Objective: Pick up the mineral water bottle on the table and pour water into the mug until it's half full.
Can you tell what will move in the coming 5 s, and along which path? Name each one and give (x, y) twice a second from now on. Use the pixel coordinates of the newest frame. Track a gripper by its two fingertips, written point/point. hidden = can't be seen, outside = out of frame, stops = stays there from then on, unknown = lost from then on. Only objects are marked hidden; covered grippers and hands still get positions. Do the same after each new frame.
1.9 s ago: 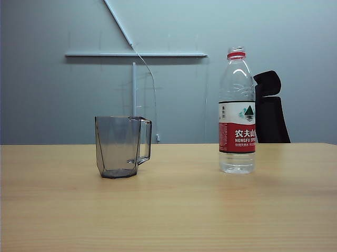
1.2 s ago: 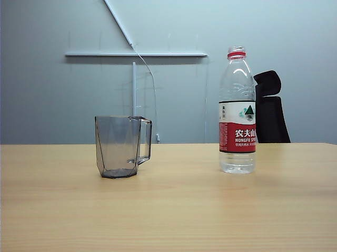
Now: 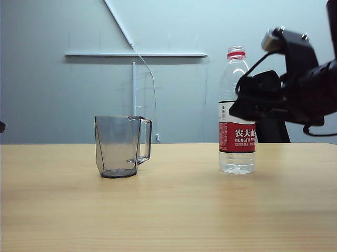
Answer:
clear water bottle with red label: (237, 112) (237, 112) (236, 112) (236, 112) (220, 106) (197, 99) (183, 101) (189, 104) (188, 106) (185, 104) (183, 101)
robot's left gripper: (2, 129)/(2, 129) (2, 129)/(2, 129) (2, 129)/(2, 129) (2, 129)/(2, 129) (1, 122)/(1, 122) outside outside stops
robot's right gripper: (232, 112)/(271, 115) (215, 118)/(251, 121) (213, 119)/(248, 122) (220, 119)/(244, 121) (205, 117)/(228, 117) (181, 112)/(199, 105) (175, 117)/(188, 102) (190, 121)/(198, 101) (188, 121)/(193, 100) (187, 118)/(190, 96) (187, 115)/(187, 92)

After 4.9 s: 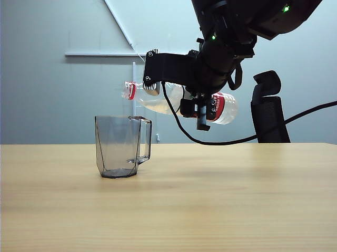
clear water bottle with red label: (182, 101) (186, 100) (189, 99) (190, 98) (190, 97) (190, 97) (190, 99) (188, 102) (182, 102) (178, 104) (183, 110)
robot's right gripper: (186, 115)/(187, 92) (192, 112)/(190, 89) (195, 111)/(192, 88) (196, 109)/(193, 86) (197, 109)/(192, 86) (197, 108)/(192, 85) (196, 113)/(193, 90) (189, 116)/(196, 95) (181, 113)/(199, 99) (163, 110)/(184, 109) (168, 121)/(190, 122)

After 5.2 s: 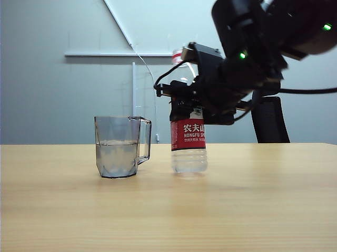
robot's right gripper: (172, 121)/(193, 124) (163, 130)/(205, 137) (166, 131)/(205, 137) (171, 122)/(212, 129) (166, 119)/(207, 126) (178, 110)/(221, 118) (198, 27)/(242, 53) outside outside outside outside

